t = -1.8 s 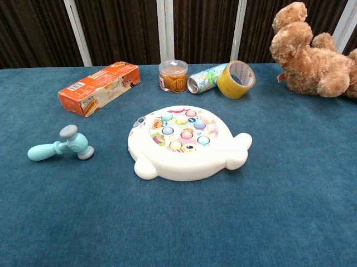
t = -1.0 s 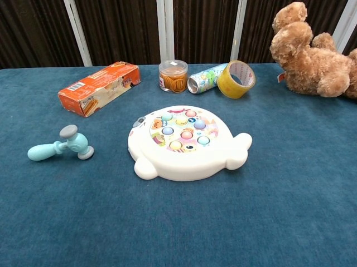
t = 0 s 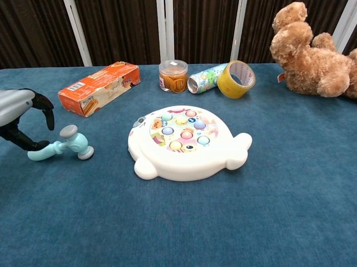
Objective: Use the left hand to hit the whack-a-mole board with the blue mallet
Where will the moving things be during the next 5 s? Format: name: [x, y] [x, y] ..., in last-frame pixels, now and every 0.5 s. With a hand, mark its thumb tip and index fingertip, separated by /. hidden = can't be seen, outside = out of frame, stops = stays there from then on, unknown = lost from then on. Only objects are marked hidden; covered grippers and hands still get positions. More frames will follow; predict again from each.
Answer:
light blue toy mallet: [62, 146] [63, 145] [63, 145] [64, 145] [64, 145] [65, 137] [69, 117] [89, 97] [116, 90] [141, 94] [150, 97]
left robot hand: [48, 143]/[51, 129] [60, 147]/[62, 132] [64, 149]/[66, 132] [67, 150]/[67, 133] [67, 151]/[67, 135] [69, 143]/[66, 131] [72, 123]/[67, 112] [91, 104]/[90, 91] [118, 97]/[120, 83] [142, 101]/[146, 87] [150, 103]/[154, 88]

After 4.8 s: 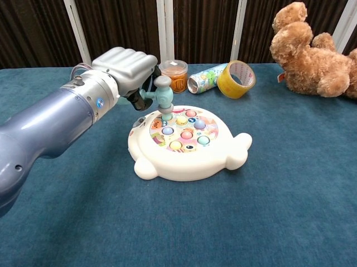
light blue toy mallet: [150, 95] [149, 100] [154, 95] [164, 89] [166, 100] [163, 105] [146, 99] [112, 94] [60, 118] [55, 139] [59, 145]
left robot hand: [151, 101]/[155, 86] [149, 106]/[153, 92] [155, 101]/[159, 87] [165, 96]/[169, 81] [167, 106]/[171, 92] [165, 112]/[168, 98] [148, 106]/[149, 93] [114, 101]/[110, 89] [62, 125]/[58, 114] [59, 145]/[55, 134] [62, 153]/[59, 140]

